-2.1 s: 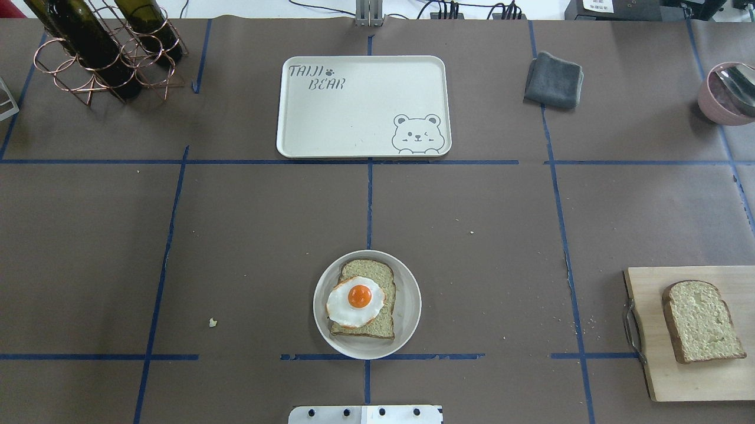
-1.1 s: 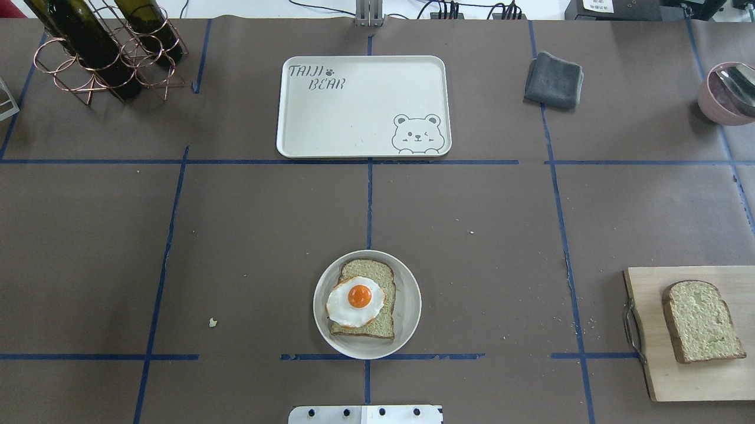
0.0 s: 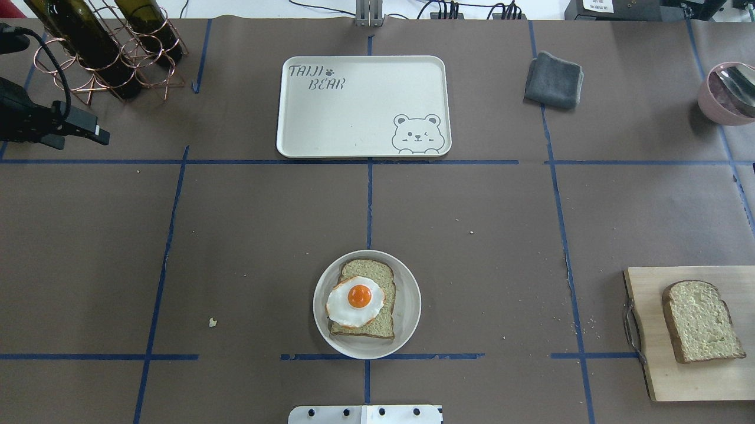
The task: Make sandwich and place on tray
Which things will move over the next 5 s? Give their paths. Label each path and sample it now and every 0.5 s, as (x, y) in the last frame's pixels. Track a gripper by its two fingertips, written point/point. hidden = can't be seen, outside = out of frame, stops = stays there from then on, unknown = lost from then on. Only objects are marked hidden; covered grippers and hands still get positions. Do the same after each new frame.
plain bread slice: (702, 322) (702, 322) (702, 322) (702, 322) (702, 322) (702, 322) (700, 322) (695, 322) (695, 315) (698, 298) (674, 254)
robot's left gripper: (63, 144)/(105, 140) (121, 166)/(162, 158) (153, 180)/(194, 171) (158, 180)/(199, 170) stops
robot's right gripper: outside (754, 232)/outside (746, 278)/outside (722, 295)/outside (721, 312)/outside (721, 320)/(744, 320) (725, 321)/(733, 321) (726, 320)/(727, 320) (724, 315)/(725, 314) (739, 294)/(740, 294) (719, 249)/(719, 250)

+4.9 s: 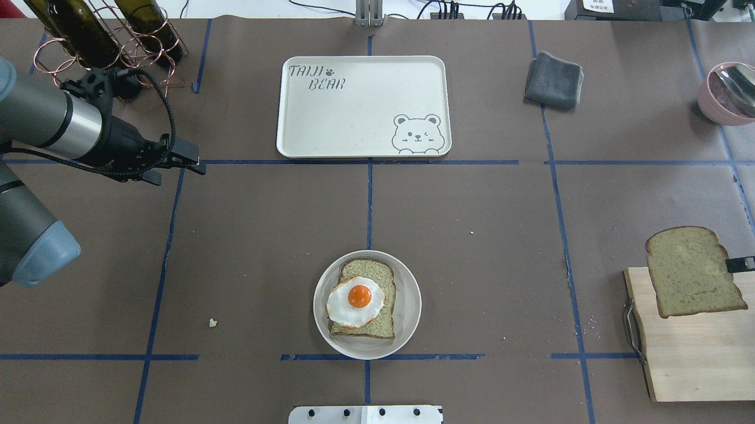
plain bread slice: (692, 272) (629, 208) (537, 212) (439, 228) (390, 248) (378, 272) (366, 296) (372, 298) stops
robot's left gripper: (162, 181)/(204, 171) (162, 182)/(203, 172) (163, 183)/(203, 173) (163, 183)/(203, 173) (164, 183)/(204, 173) (166, 183)/(205, 172) (166, 183)/(206, 171) (174, 185)/(214, 173) (217, 216)/(257, 203) (261, 264)/(303, 253) (289, 293)/(316, 287)
robot's right gripper: (732, 267)/(733, 267) (651, 188)/(652, 189) (500, 181)/(501, 182) (406, 253)/(407, 253) (388, 283)/(389, 283) (388, 293)/(389, 294) (388, 290)/(395, 293) (393, 259)/(427, 272) (429, 236)/(473, 244) (470, 222)/(519, 224) (511, 208)/(560, 207)

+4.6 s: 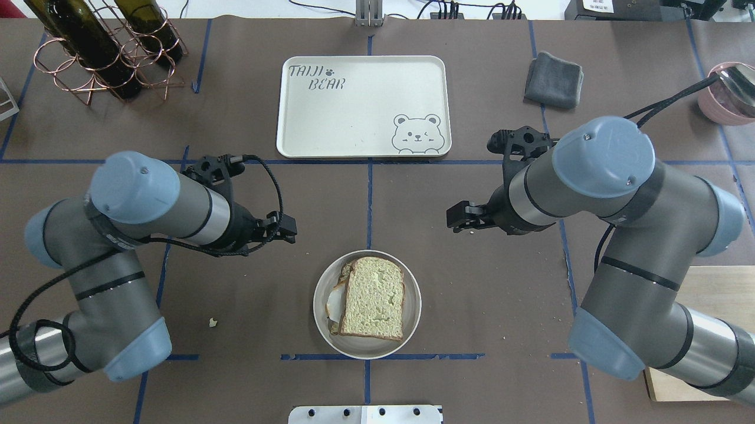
robot's left gripper: (267, 270)/(307, 259) (291, 296)/(317, 290) (302, 311)/(324, 307) (308, 317)/(327, 313) (309, 318)/(327, 314) (308, 317)/(326, 314) (305, 316)/(324, 312) (305, 316)/(323, 313) (303, 310)/(321, 306) (302, 311)/(320, 308) (312, 314)/(327, 311)
robot's right gripper: (477, 220)/(526, 221) (515, 207)/(563, 205) (525, 203)/(573, 201) stops

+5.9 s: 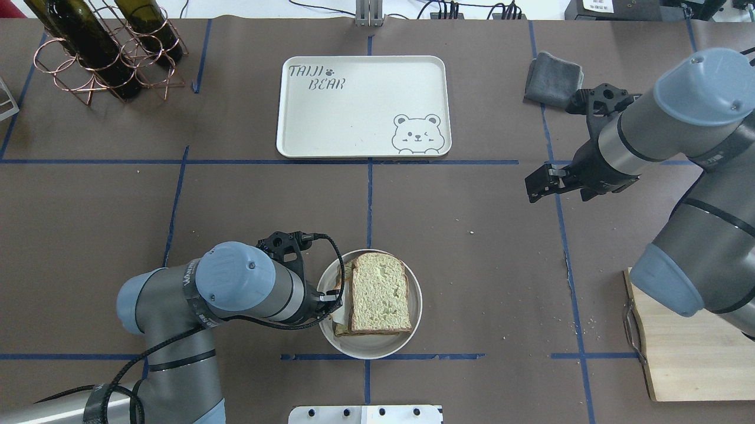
plain bread slice: (381, 293) (382, 247) (371, 181) (366, 119) (370, 85) stops
round white plate: (369, 304) (367, 258) (359, 195) (359, 133) (364, 98) stops
egg-topped bread slice: (367, 299) (366, 254) (357, 193) (358, 133) (364, 99) stops
fried egg: (357, 300) (354, 254) (346, 193) (349, 134) (357, 101) stops
robot's left gripper: (322, 311)/(325, 310) (318, 274)/(321, 274) (310, 223)/(312, 221) (316, 164)/(318, 162) (337, 130)/(338, 128) (339, 131)/(341, 128) (315, 148)/(336, 123) (266, 164)/(301, 137) (185, 134)/(232, 121) (62, 95)/(116, 98) outside
robot's right gripper: (539, 196)/(587, 195) (584, 191)/(633, 186) (666, 180)/(715, 169) (746, 164)/outside outside outside outside outside outside outside outside

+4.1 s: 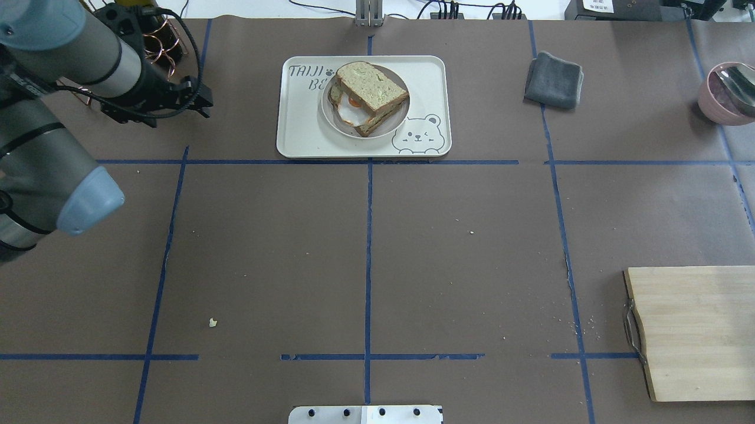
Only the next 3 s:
robot's left gripper: (154, 123)/(203, 114) (20, 86)/(76, 94) outside outside outside stops

